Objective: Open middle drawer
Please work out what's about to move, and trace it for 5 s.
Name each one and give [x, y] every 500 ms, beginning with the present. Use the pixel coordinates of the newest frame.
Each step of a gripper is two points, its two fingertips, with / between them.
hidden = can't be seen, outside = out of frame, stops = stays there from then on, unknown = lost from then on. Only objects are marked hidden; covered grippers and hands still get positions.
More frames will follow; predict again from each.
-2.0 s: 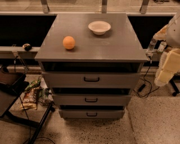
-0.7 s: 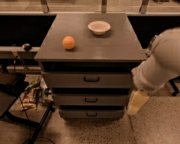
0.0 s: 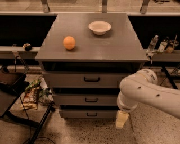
gray middle drawer with black handle: [91, 97] [91, 97] [91, 97] [91, 97] [91, 97] [91, 97] [91, 97] [91, 100] [91, 105] [91, 103] [91, 103]
robot gripper: [119, 127]/[121, 95] [116, 129]/[118, 99] [114, 130]/[117, 100] [109, 126]/[111, 99] [106, 121]/[108, 96] [107, 117]/[108, 95] [107, 114]/[108, 94] [109, 111]/[110, 100] [113, 113]/[113, 107] [113, 109]/[113, 105] [113, 110]/[113, 105]

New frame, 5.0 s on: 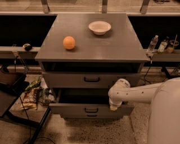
gray middle drawer with black handle: [91, 103] [91, 103] [91, 103] [91, 104] [91, 106] [91, 107] [91, 109] [91, 109] [91, 109] [92, 110] [92, 112]
robot gripper: [113, 110]/[113, 105] [111, 117]/[112, 98] [112, 120]/[113, 100] [112, 123]/[113, 108] [113, 121]/[114, 111] [115, 118]/[114, 113] [115, 120]/[114, 115] [115, 121]/[114, 116] [115, 122]/[115, 117] [116, 124]/[115, 119] [116, 127]/[116, 122]

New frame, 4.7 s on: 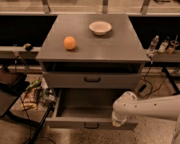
gray middle drawer with black handle: [92, 111] [91, 112] [91, 114] [91, 115] [91, 117] [91, 118] stops
robot gripper: [116, 125]/[116, 120] [116, 128]/[116, 123] [117, 132]/[117, 127] [118, 137]/[118, 131] [119, 140]/[119, 135] [120, 143]/[120, 138] [121, 143]/[121, 142] [122, 143]/[121, 143] [121, 143]/[121, 143] [122, 143]/[121, 141] [130, 143]/[129, 132]

